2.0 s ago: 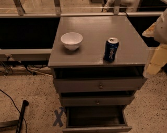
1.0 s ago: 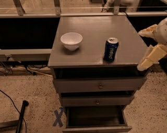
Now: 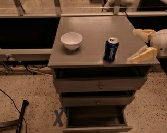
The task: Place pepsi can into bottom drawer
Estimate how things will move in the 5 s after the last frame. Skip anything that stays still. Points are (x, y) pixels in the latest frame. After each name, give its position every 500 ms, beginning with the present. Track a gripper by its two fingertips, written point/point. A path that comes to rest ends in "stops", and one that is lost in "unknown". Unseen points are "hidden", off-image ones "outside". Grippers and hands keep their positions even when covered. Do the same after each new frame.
blue pepsi can: (111, 50) (111, 50) (111, 50) (111, 50) (111, 50) (111, 50) (111, 50) (120, 53) (133, 69) (134, 81) (134, 88)
robot gripper: (128, 61)/(134, 31) (123, 60)/(130, 32) (117, 59)/(126, 32) (111, 57)/(121, 33) (104, 55)/(116, 34) (102, 52)/(111, 37) (104, 49)/(108, 38) (113, 52)/(115, 41) (125, 70)/(126, 57) (125, 82)/(125, 70) (126, 88)/(127, 77)

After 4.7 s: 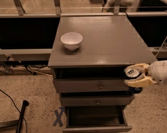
blue pepsi can: (134, 81) (134, 91) (134, 98) (133, 103) (128, 108) (123, 114) (122, 115) (121, 115) (119, 117) (118, 119) (118, 119)
robot gripper: (125, 82)/(125, 70) (127, 92)/(128, 80) (129, 99)/(129, 88) (129, 103)/(129, 94) (124, 109)/(125, 99) (119, 115)/(121, 105) (118, 117)/(119, 107) (116, 117)/(118, 107) (115, 118)/(118, 110) (114, 119)/(118, 112) (114, 119)/(117, 112)

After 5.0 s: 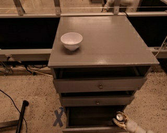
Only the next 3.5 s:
blue pepsi can: (118, 119) (117, 119) (116, 118) (115, 118) (114, 118) (112, 117) (110, 117) (105, 112)
robot gripper: (114, 119)/(117, 112) (112, 118)/(116, 112) (111, 118)/(115, 112) (111, 118)/(115, 112) (110, 120)/(116, 111) (109, 123)/(118, 109) (108, 125)/(121, 107) (109, 126)/(122, 108)

